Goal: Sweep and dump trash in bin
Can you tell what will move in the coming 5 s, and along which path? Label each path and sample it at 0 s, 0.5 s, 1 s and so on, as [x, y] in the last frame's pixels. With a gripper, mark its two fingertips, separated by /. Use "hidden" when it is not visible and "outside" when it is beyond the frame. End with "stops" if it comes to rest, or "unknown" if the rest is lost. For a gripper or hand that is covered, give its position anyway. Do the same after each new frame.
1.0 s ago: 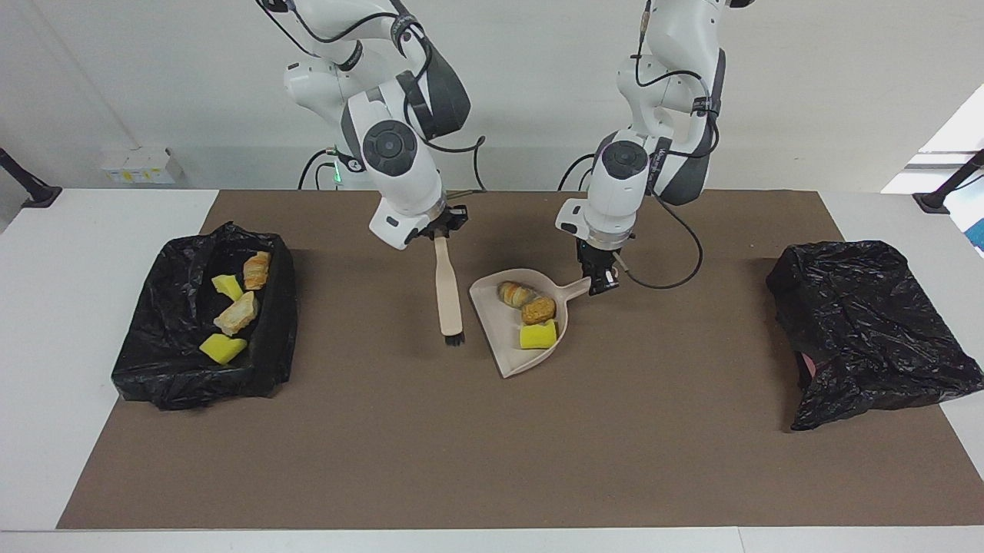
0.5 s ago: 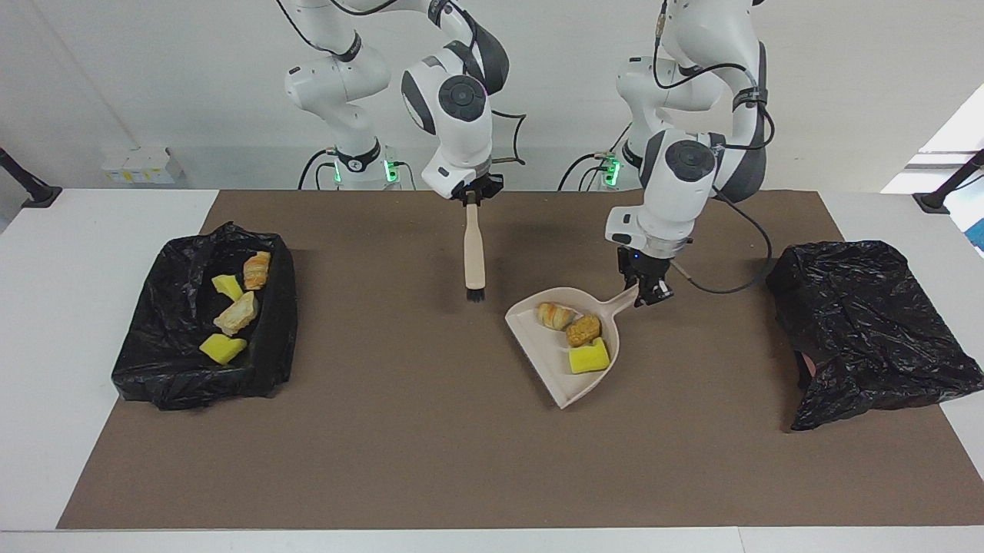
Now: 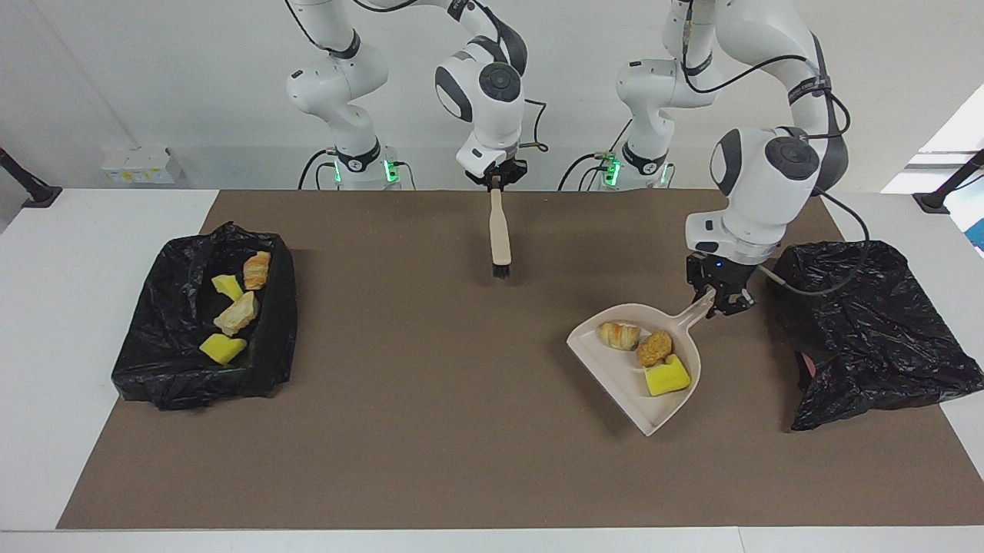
beige dustpan: [640, 363] [675, 350] [756, 298] [825, 266] [883, 275] [920, 280] [940, 280] [966, 279] [907, 283] [818, 301] [718, 320]
small striped croissant: [618, 335] [652, 321] [731, 273] [797, 244] [851, 253] [875, 263] [855, 272] [823, 286] stops
brown bread piece: [655, 347] [691, 336] [769, 290] [837, 263] [892, 269] [916, 278] [888, 292] [844, 312] stops
yellow sponge piece: [666, 376] [698, 365] [766, 318] [830, 287] [886, 296] [918, 307] [917, 318] [912, 333] stops
robot's left gripper: [700, 304]/[712, 315] [774, 283]/[786, 296] [841, 258]/[851, 272] [916, 236]/[925, 249] outside outside outside outside outside [914, 249]/[925, 264] [782, 261]/[794, 274]
robot's right gripper: [490, 190]/[500, 190] [489, 195]/[499, 195] [486, 200]/[496, 200] [473, 203]/[506, 203] [425, 223]/[466, 219] [353, 212]/[400, 211] [295, 202]/[350, 209] [271, 202]/[326, 210] [264, 202]/[316, 209] stops

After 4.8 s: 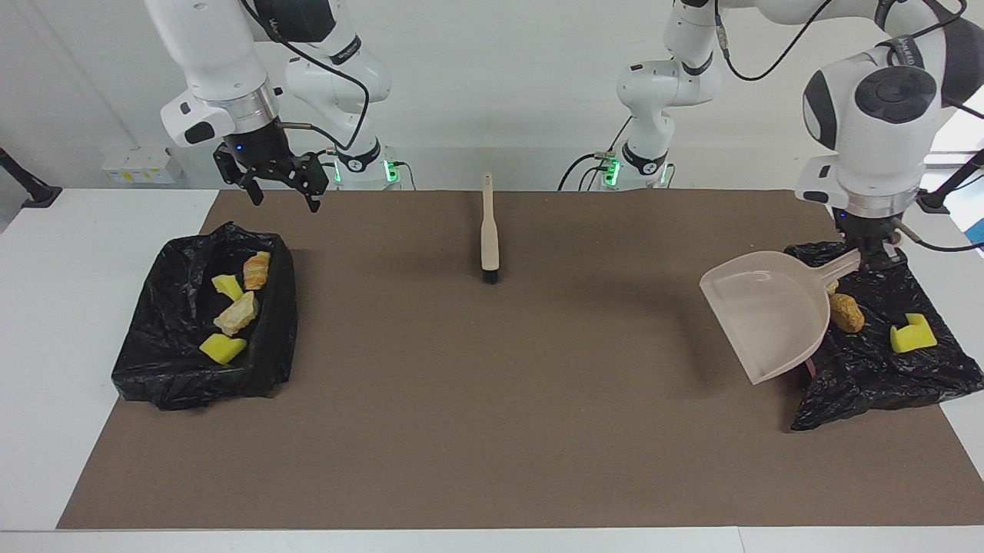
beige dustpan: [772, 310] [659, 330] [598, 338] [550, 350] [504, 358] stops
robot's left gripper: [848, 254]/[860, 268] [725, 266]/[737, 277] [640, 264]/[655, 272] [551, 283]/[566, 288] [509, 289]/[523, 291] [487, 297]/[511, 297] [526, 296]/[568, 290] [613, 313]/[657, 310] [708, 291]/[756, 292] [760, 248]/[808, 245] [768, 208]/[817, 204]

